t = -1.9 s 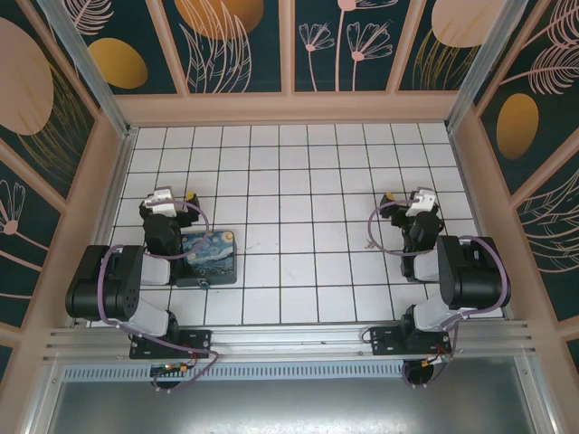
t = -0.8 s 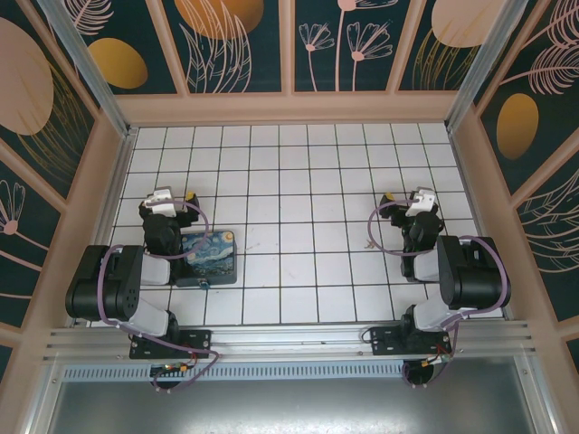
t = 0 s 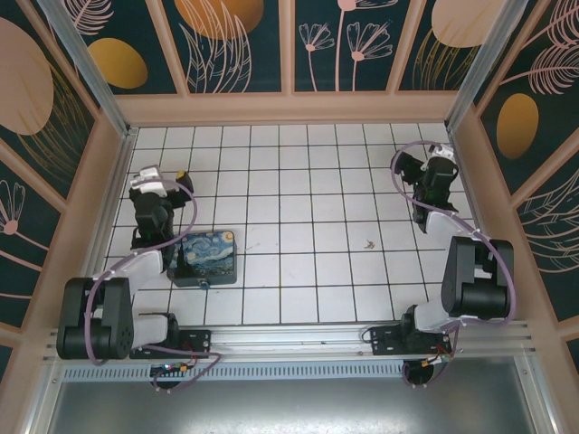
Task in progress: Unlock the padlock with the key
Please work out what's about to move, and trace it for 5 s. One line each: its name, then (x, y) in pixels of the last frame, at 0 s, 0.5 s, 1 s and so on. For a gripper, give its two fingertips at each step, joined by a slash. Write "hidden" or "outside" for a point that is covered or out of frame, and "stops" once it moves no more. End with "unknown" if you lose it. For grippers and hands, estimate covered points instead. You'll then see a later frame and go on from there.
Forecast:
Starry Night tin box: (203, 259) (203, 259) (203, 259) (206, 259) (218, 260) (237, 253) (264, 236) (282, 226) stops
small blue padlock: (204, 285) (204, 285) (204, 285) (208, 285) (220, 286) (241, 279) (266, 260) (282, 250) stops
robot's left gripper: (146, 180)/(179, 172) (136, 185)/(165, 167) (149, 229)/(177, 210) (169, 244)/(193, 226) (186, 253)/(206, 233) (204, 251)/(224, 233) (235, 226)/(257, 211) (253, 216)/(275, 203) (235, 197)/(262, 186) (225, 192)/(253, 182) (233, 198)/(260, 191)
robot's right gripper: (402, 153)/(429, 165) (345, 174)/(368, 181) (286, 209)/(310, 213) (259, 229)/(284, 231) (248, 244)/(267, 246) (253, 244)/(267, 246) (284, 221)/(296, 226) (298, 211)/(315, 219) (324, 198)/(351, 213) (360, 219)/(386, 237) (366, 236)/(382, 245)

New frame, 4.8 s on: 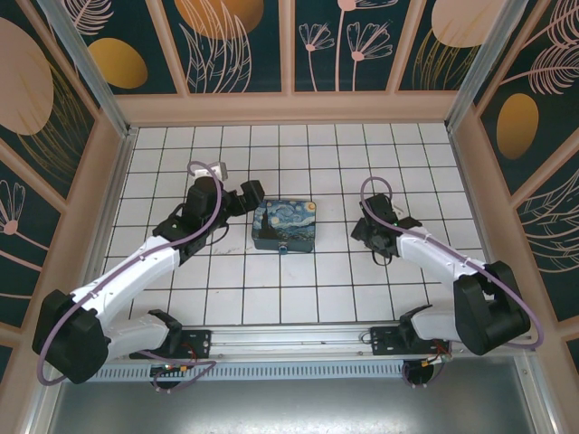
small silver key: hidden hidden hidden hidden hidden hidden (313, 218) (309, 221) (302, 225) (300, 222) (299, 220)
robot's left gripper: (230, 194)/(257, 186) (236, 199)/(263, 192) (239, 201)/(266, 194) (240, 201)/(266, 194) (240, 201)/(266, 193) (246, 207)/(270, 199) (263, 207)/(280, 195) (274, 207)/(288, 196) (288, 210)/(297, 206) (295, 210)/(301, 207) (299, 211)/(303, 208)
robot's right gripper: (362, 232)/(381, 243) (367, 239)/(382, 247) (366, 240)/(379, 247) (368, 242)/(378, 247) (367, 237)/(368, 238) (353, 228)/(354, 228) (323, 220)/(323, 220) (307, 223)/(307, 223) (304, 227)/(305, 227) (301, 226)/(301, 226) (299, 222)/(299, 222)

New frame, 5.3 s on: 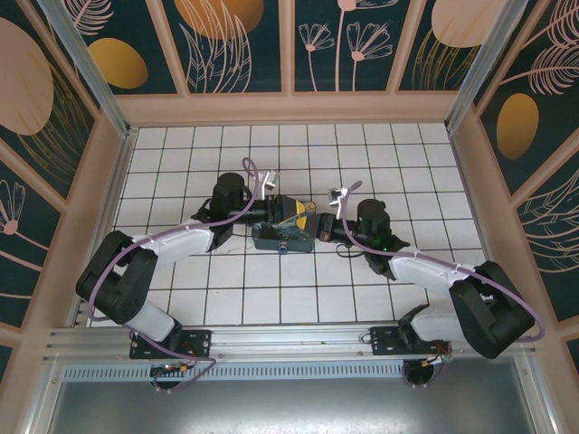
small silver key: (298, 218) (298, 217) (299, 215) (297, 211) (292, 206) (286, 201) (283, 200) (279, 199) stops
robot's left gripper: (300, 211)/(304, 209) (302, 211)/(304, 209) (303, 210)/(303, 210) (299, 204)/(300, 204) (293, 196)/(293, 196) (286, 190)/(287, 191) (281, 188)/(281, 188) (276, 189)/(277, 189) stops
robot's right gripper: (299, 221)/(299, 221) (298, 220)/(298, 220) (298, 219)/(298, 219) (310, 215)/(326, 221) (322, 208)/(340, 220) (325, 219)/(336, 228) (307, 210)/(312, 213) (291, 200)/(295, 201) (285, 196)/(287, 196) (279, 195)/(281, 195) (275, 196)/(277, 196)

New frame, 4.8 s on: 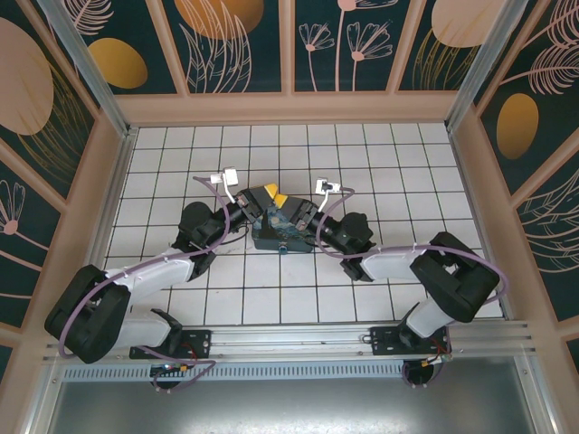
small silver key: (276, 197) (275, 196) (275, 198) (281, 198) (286, 202) (288, 204) (288, 204) (288, 204) (287, 204) (284, 203) (282, 201)
robot's left gripper: (275, 186)/(275, 186) (275, 185)/(275, 185) (273, 187)/(273, 187) (276, 181)/(284, 181) (284, 189)/(291, 190) (286, 192)/(290, 192) (287, 195)/(289, 195) (290, 193)/(290, 193) (286, 194)/(287, 194) (282, 189)/(282, 189) (280, 188)/(281, 188)
robot's right gripper: (277, 196)/(279, 196) (274, 194)/(275, 194) (276, 196)/(276, 196) (282, 198)/(282, 198) (288, 203)/(288, 203) (289, 205)/(289, 205) (291, 204)/(291, 204) (292, 205)/(292, 205) (295, 204)/(298, 205) (295, 202)/(298, 203) (285, 199)/(287, 201)

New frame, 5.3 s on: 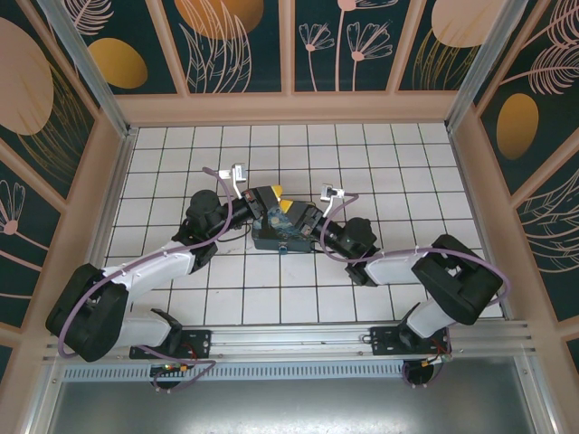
small silver key: (280, 201) (280, 201) (279, 201) (283, 203) (303, 215) (308, 222) (306, 222) (300, 219) (296, 217) hidden hidden
robot's left gripper: (280, 188)/(281, 188) (280, 188)/(280, 188) (280, 188)/(280, 187) (276, 190)/(281, 188) (258, 213)/(273, 209) (251, 247)/(268, 245) (262, 259)/(276, 260) (267, 246)/(280, 249) (269, 248)/(280, 251) (272, 250)/(283, 253) (280, 247)/(290, 250)
robot's right gripper: (283, 201)/(285, 202) (281, 201)/(282, 202) (282, 202)/(282, 202) (283, 203)/(283, 203) (307, 207)/(307, 207) (311, 213)/(311, 213) (309, 216)/(309, 216) (302, 213)/(302, 213) (298, 211)/(298, 211) stops

